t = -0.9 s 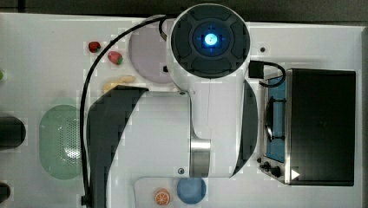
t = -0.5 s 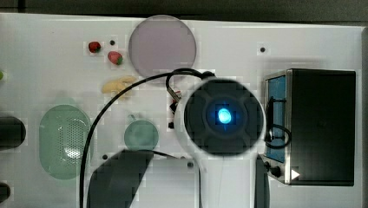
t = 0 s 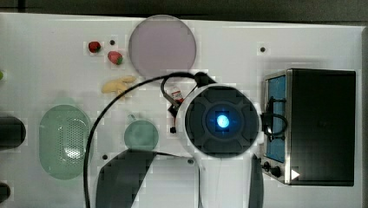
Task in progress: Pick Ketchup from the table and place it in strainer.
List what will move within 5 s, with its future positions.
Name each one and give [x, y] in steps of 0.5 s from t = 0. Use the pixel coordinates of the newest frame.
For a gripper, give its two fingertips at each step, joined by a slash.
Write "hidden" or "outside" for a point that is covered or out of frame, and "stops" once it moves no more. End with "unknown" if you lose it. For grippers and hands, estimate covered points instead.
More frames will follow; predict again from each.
red ketchup bottle: [181, 114] [181, 114] [181, 114] [181, 114] [180, 112] [180, 109] [182, 103] [172, 93] [124, 96] [74, 125] [59, 134]
gripper: [213, 142]/[183, 117] [203, 143]/[172, 136] [199, 128]/[171, 131] [198, 125]/[174, 129] [194, 127]/[171, 131] [189, 122]/[173, 125] [193, 123]/[176, 127] [187, 104]/[164, 109] [132, 113]/[109, 118] [65, 146]/[42, 149] [48, 152]/[25, 154]

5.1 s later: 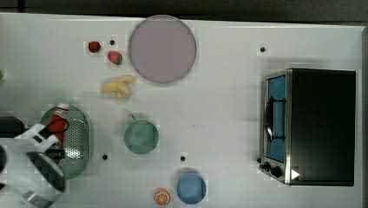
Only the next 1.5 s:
red ketchup bottle: [55, 136] [71, 139] stops
gripper: [56, 153]/[32, 155] [74, 150]/[45, 149] [79, 108]/[44, 101] [173, 93]/[143, 69]

